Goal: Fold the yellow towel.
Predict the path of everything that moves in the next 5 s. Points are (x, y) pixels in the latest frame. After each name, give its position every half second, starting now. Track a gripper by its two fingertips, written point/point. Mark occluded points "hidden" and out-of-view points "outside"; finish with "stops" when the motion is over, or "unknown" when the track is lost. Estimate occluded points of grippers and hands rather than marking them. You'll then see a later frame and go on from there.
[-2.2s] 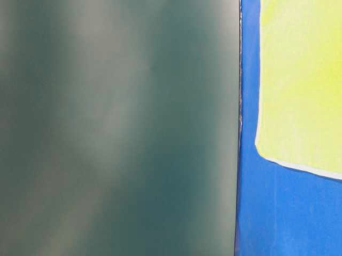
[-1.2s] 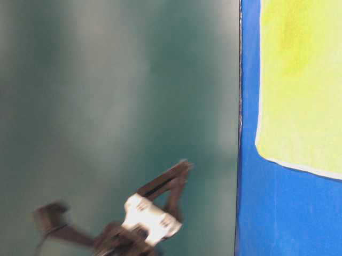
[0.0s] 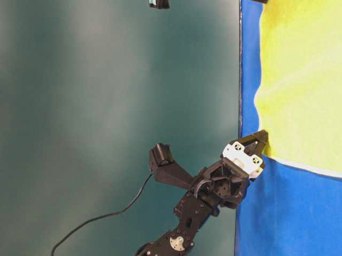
yellow towel: (302, 84) (299, 84) (291, 82) (306, 81) (316, 81) (320, 82) (320, 85) stops
robot's left gripper: (250, 145)/(260, 132) (251, 137)/(253, 135) (237, 137)/(239, 135) (262, 137)/(266, 137) (318, 141)/(324, 142) (325, 136)/(331, 137) (279, 131)/(321, 142) (246, 135)/(275, 137) (273, 141)/(301, 139) (276, 142)/(300, 140) (287, 142)/(292, 141)
robot's right gripper: (268, 3)/outside (254, 1)/outside outside outside outside outside outside outside outside outside outside

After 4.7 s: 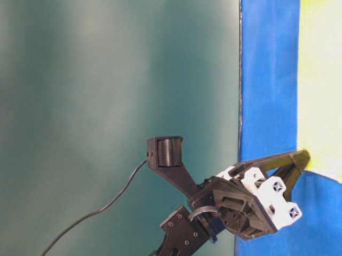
yellow towel: (320, 86) (320, 86) (286, 88) (277, 93) (252, 88) (250, 88) (259, 83) (267, 34) (281, 54) (295, 75) (298, 81)
robot's left gripper: (285, 143)/(294, 142) (288, 141)/(293, 141) (214, 142)/(217, 141) (198, 155)/(200, 155) (176, 151)/(178, 153) (181, 91)/(186, 93) (195, 71)/(200, 72) outside outside (320, 79)/(329, 79) (315, 78)/outside
robot's right gripper: outside outside outside outside (172, 14)/(171, 9) (161, 85)/(160, 79) (155, 106)/(154, 99) (162, 57)/(160, 52) (186, 71)/(184, 66) (201, 114)/(199, 108) (210, 116)/(206, 108)

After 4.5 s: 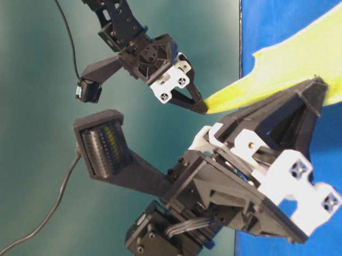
yellow towel: (296, 75) (298, 81) (301, 88) (302, 91) stops
robot's left gripper: (320, 79)/(329, 79) (315, 78)/outside (290, 97)/(341, 113) (213, 182)/(241, 214) (153, 251)/outside outside (142, 246)/outside (183, 161)/(190, 151) (230, 135)/(239, 120) (242, 139)/(251, 125) (246, 134)/(248, 131)
robot's right gripper: (201, 114)/(199, 108) (210, 116)/(206, 108) (203, 121)/(194, 105) (162, 83)/(159, 69) (142, 1)/(146, 1) outside (160, 7)/(164, 5) (215, 66)/(206, 54) (251, 73)/(241, 59) (266, 73)/(255, 60) (267, 65)/(262, 60)

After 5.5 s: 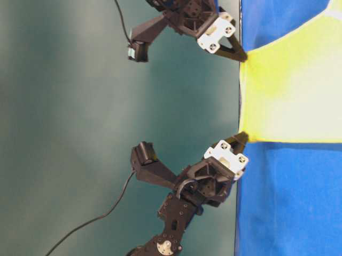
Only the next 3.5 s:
yellow towel: (296, 85) (289, 88) (286, 86) (299, 84) (312, 83) (314, 83) stops
robot's left gripper: (229, 132)/(232, 129) (216, 133)/(218, 130) (211, 137)/(214, 135) (269, 150)/(275, 151) (322, 149)/(331, 151) (317, 147)/(339, 151) (261, 162)/(278, 169) (121, 254)/outside
robot's right gripper: (243, 63)/(239, 58) (231, 63)/(228, 57) (218, 43)/(215, 38) (261, 27)/(255, 24) (311, 16)/(302, 15) (316, 22)/(299, 20) (271, 24)/(253, 22) outside

